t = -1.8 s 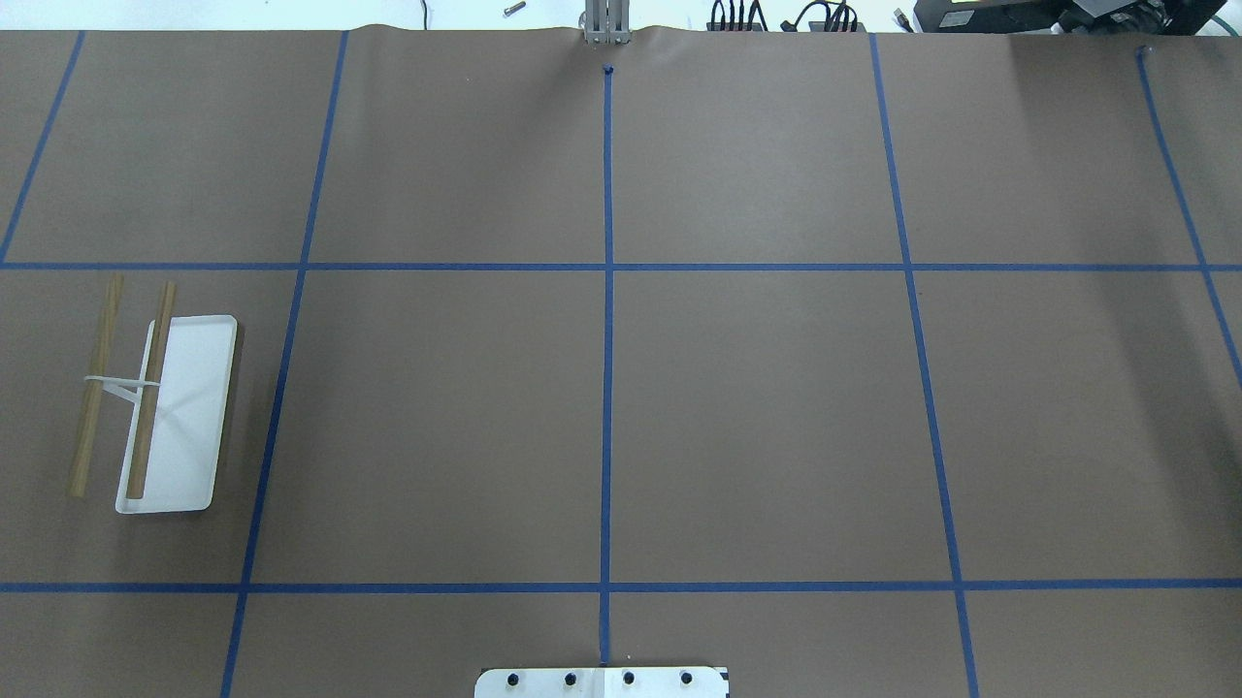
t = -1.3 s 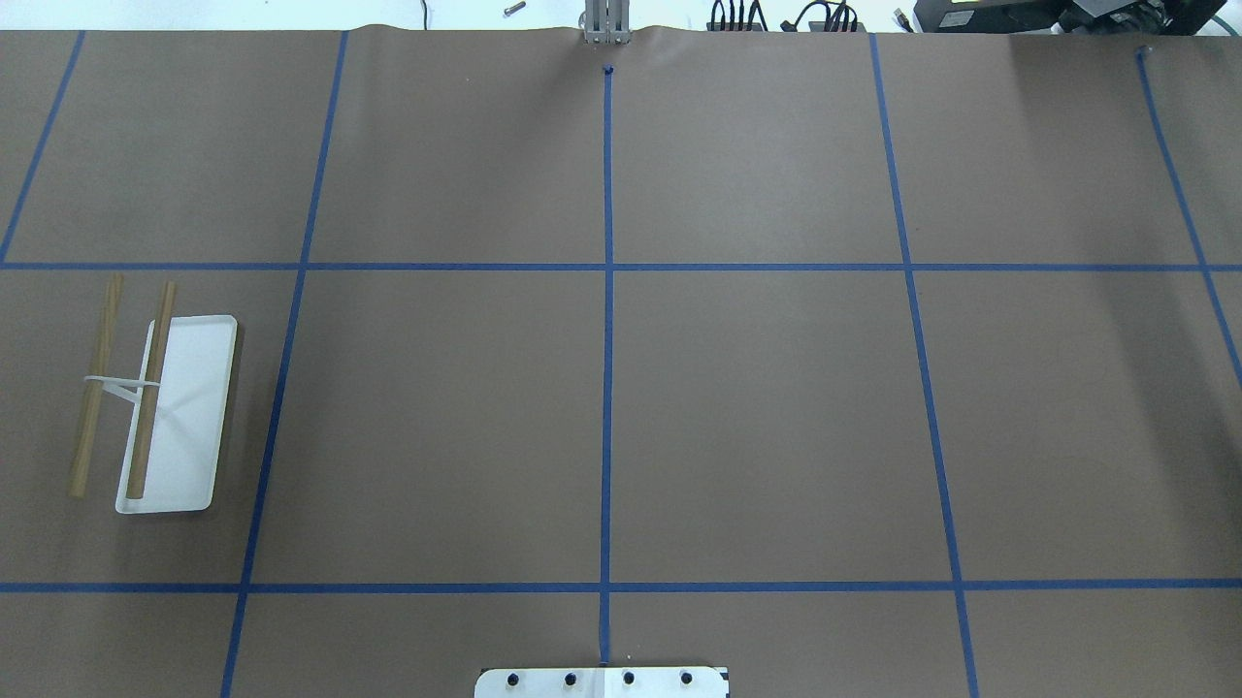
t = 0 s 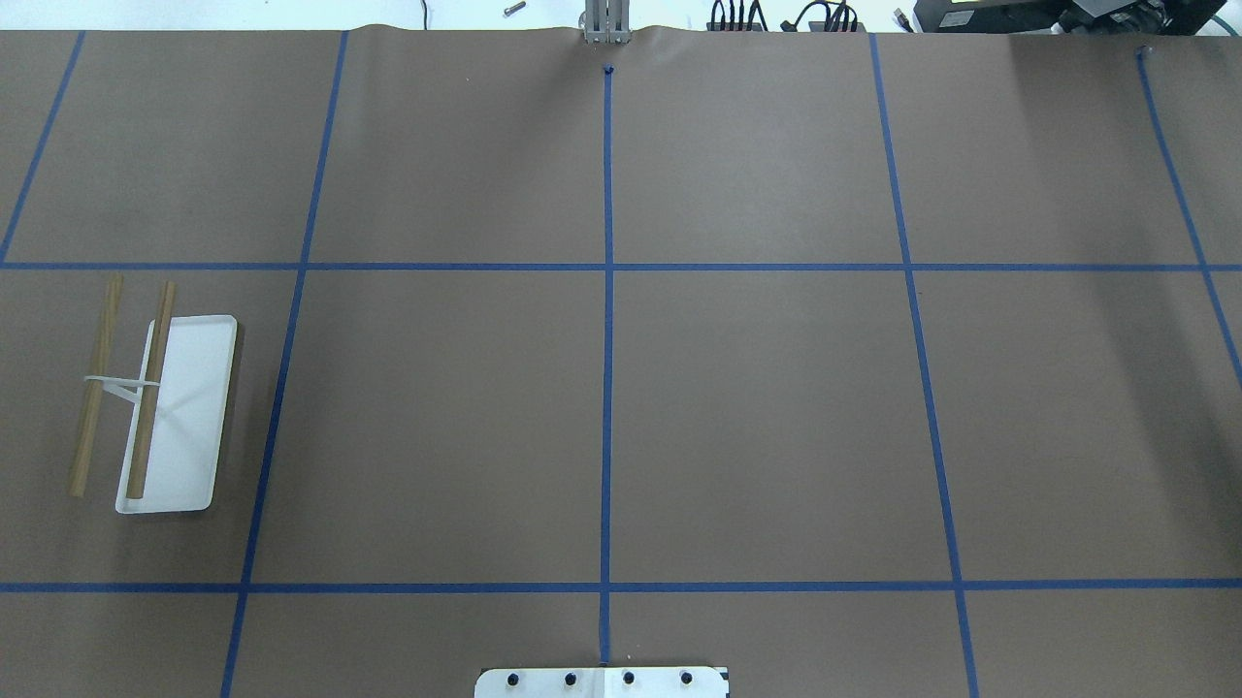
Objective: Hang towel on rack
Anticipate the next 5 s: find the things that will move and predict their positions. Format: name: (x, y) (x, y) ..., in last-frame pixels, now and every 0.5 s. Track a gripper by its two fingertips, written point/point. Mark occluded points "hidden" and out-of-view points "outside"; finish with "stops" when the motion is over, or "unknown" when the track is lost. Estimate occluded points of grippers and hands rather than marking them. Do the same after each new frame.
robot's right gripper: outside outside outside outside outside outside outside outside outside outside (1229, 65)/(1233, 64)

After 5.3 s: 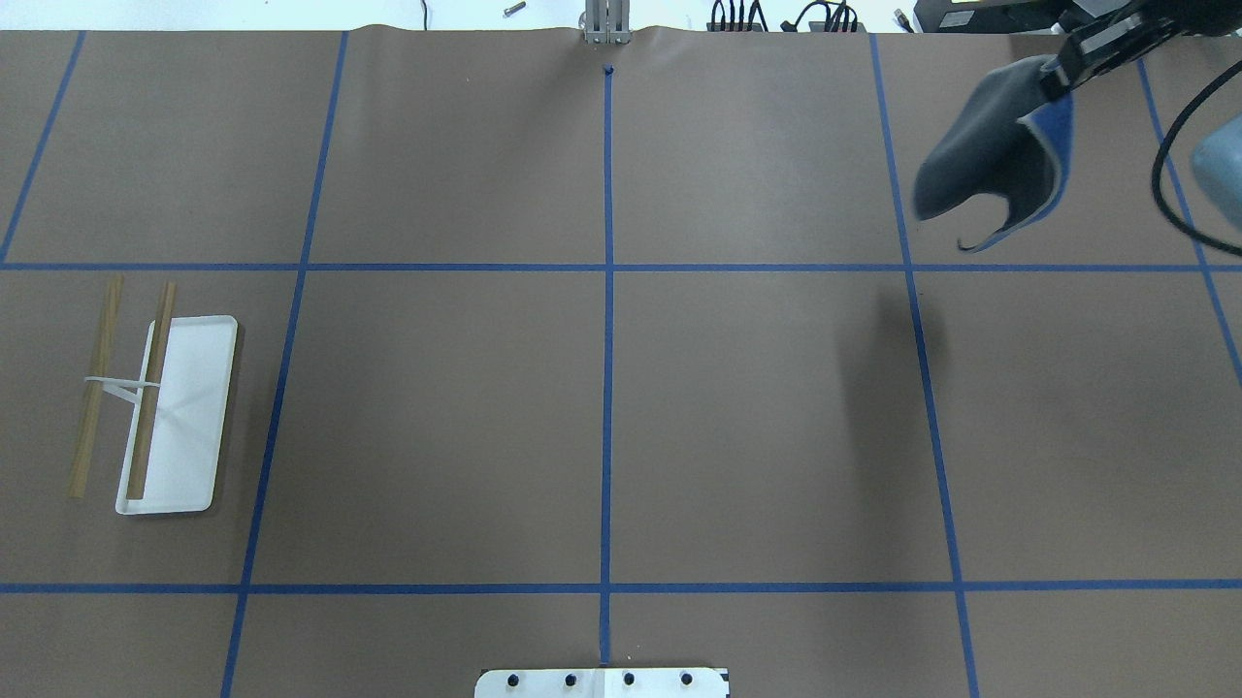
blue and grey towel: (1003, 149) (876, 210) (752, 270) (735, 275) (735, 279) (735, 282) (741, 286) (665, 247) (526, 254) (366, 284) (207, 314)
robot's left gripper: outside (197, 165)/(272, 135) (414, 204)/(488, 166) (602, 248)/(675, 202) (660, 247)/(736, 196) (675, 246)/(744, 200) (711, 237)/(715, 235) (684, 196)/(685, 195) (530, 203)/(531, 202) (351, 216)/(352, 216) (168, 272)/(169, 272)
robot's right gripper: (1037, 92)/(1040, 91) (851, 197)/(854, 195) (773, 235)/(776, 232) (747, 239)/(750, 236) (742, 245)/(745, 242) (741, 245)/(744, 242) (742, 246)/(745, 243) (761, 242)/(801, 210) (864, 208)/(941, 154) (988, 161)/(1062, 115) (1064, 163)/(1139, 121)

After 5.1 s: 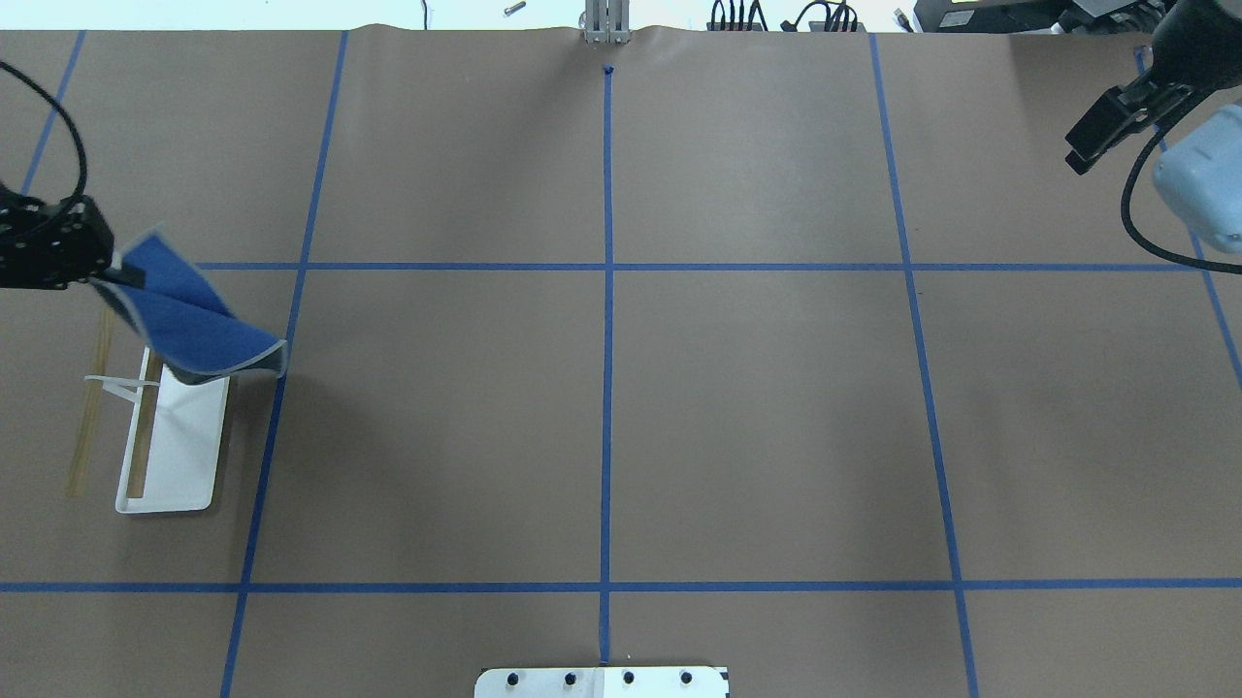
blue and grey towel: (188, 318) (143, 349) (110, 370) (108, 372) (122, 378) stops
robot's left gripper: (147, 282)/(147, 282) (18, 347)/(19, 347) outside outside outside outside outside outside outside outside outside
robot's right gripper: (1067, 165)/(1142, 123) (1091, 173)/(1165, 130) (1100, 179)/(1174, 137) (1104, 179)/(1178, 138) (1127, 187)/(1201, 145) outside outside outside outside stops

